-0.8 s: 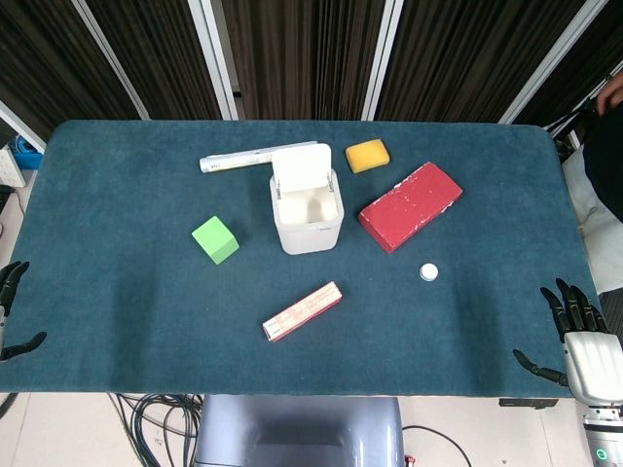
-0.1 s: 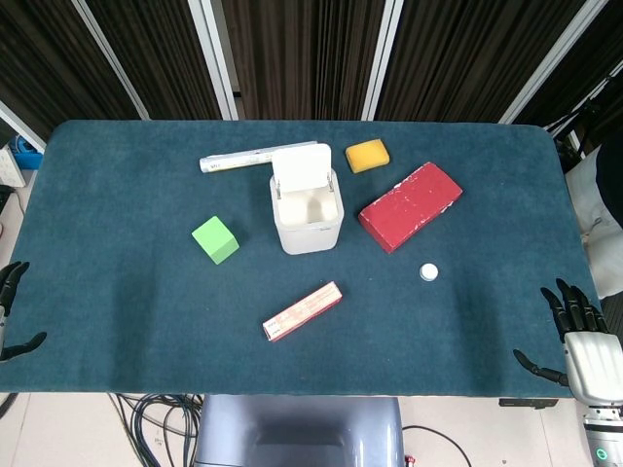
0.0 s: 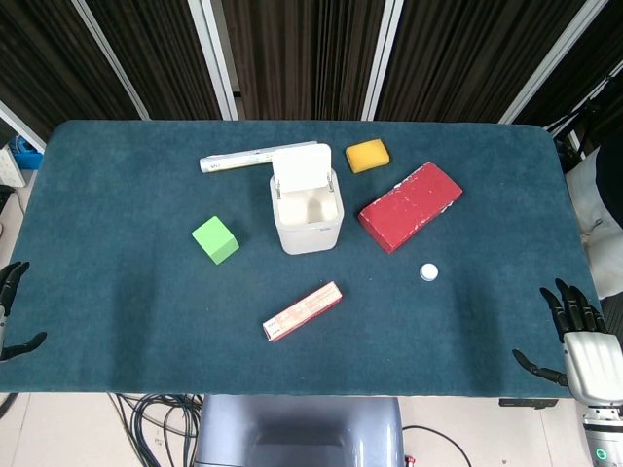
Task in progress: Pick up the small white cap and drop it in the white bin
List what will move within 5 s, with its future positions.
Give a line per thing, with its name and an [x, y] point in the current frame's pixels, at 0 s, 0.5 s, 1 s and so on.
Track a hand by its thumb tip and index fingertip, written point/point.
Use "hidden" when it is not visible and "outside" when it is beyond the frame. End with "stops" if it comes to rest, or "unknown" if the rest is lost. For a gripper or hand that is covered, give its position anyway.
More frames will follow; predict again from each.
small white cap: [428, 272] [428, 272] [428, 272] [428, 272] [428, 272] [429, 271] [420, 253] [384, 220] [329, 195] [303, 203] hidden
right robot hand: [513, 351]/[541, 289] [487, 333]/[497, 283] [451, 297]/[456, 263] [430, 284]/[436, 258] [425, 282]/[433, 262] [424, 280]/[433, 262] [415, 263]/[425, 243] [379, 231]/[390, 210] [322, 206]/[334, 185] [298, 217]/[309, 193] [303, 226]/[310, 189]

